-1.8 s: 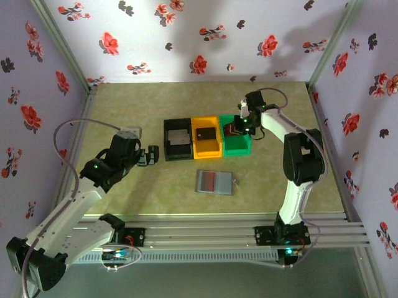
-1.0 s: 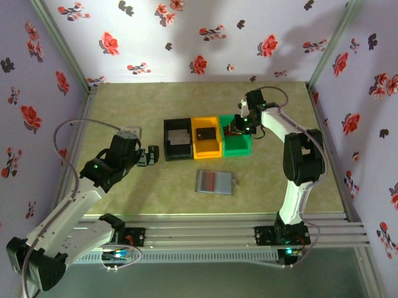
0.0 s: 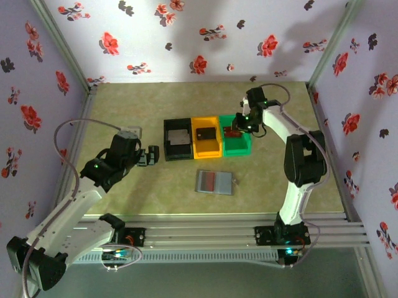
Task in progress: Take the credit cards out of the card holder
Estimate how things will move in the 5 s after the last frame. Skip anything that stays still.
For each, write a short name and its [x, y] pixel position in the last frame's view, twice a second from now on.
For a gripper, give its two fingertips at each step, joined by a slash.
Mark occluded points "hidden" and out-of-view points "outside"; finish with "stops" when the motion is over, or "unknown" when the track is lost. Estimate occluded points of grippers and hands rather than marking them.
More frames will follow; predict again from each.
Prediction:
robot's left gripper: [128, 148]/[152, 147] [128, 148]/[152, 147] [131, 149]/[155, 151] [134, 150]/[158, 149] [142, 167]/[164, 165] [162, 176]/[182, 174] [176, 178]/[196, 175] [191, 179]/[210, 174] [200, 181]/[217, 175] [201, 183]/[219, 178] [199, 185]/[218, 180]
robot's right gripper: [234, 129]/[238, 130] [220, 127]/[234, 127] [214, 139]/[234, 137] [211, 156]/[230, 156] [201, 171]/[218, 170] [211, 178]/[222, 178] [220, 184]/[226, 184] [226, 189]/[229, 189] stops

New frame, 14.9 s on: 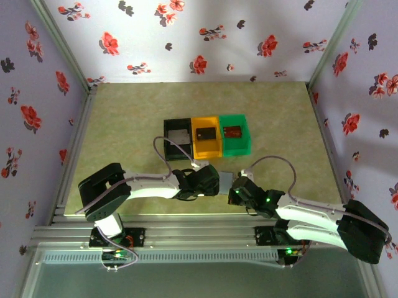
robot's left gripper: [202, 185]/[216, 185] [204, 184]/[216, 184] [208, 181]/[220, 181] [218, 178]/[230, 178] [219, 176]/[231, 175] [208, 178]/[220, 177] [206, 178]/[219, 177] [208, 179]/[221, 179] [210, 181]/[222, 180] [214, 181]/[225, 180] [216, 183]/[226, 182]
robot's right gripper: [230, 193]/[231, 193] [230, 193]/[231, 193] [230, 193]/[231, 193] [233, 191]/[233, 191] [238, 192]/[239, 192] [237, 192]/[237, 192] [234, 187]/[234, 187] [233, 182]/[233, 182] [233, 179]/[233, 180] [233, 182]/[233, 183] [233, 184]/[233, 184]

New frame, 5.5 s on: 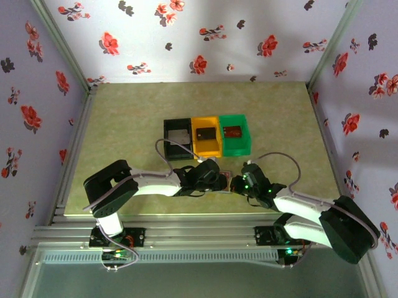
robot's left gripper: [219, 181]/[226, 181] [216, 183]/[222, 182] [215, 182]/[222, 181] [214, 181]/[220, 181] [216, 181]/[219, 181] stops

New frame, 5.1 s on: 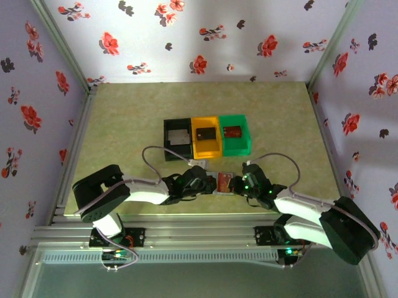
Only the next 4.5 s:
second red credit card: [224, 183] [223, 183] [223, 183] [224, 183] [224, 183] [224, 183] [223, 181] [221, 181] [218, 181] [214, 179]

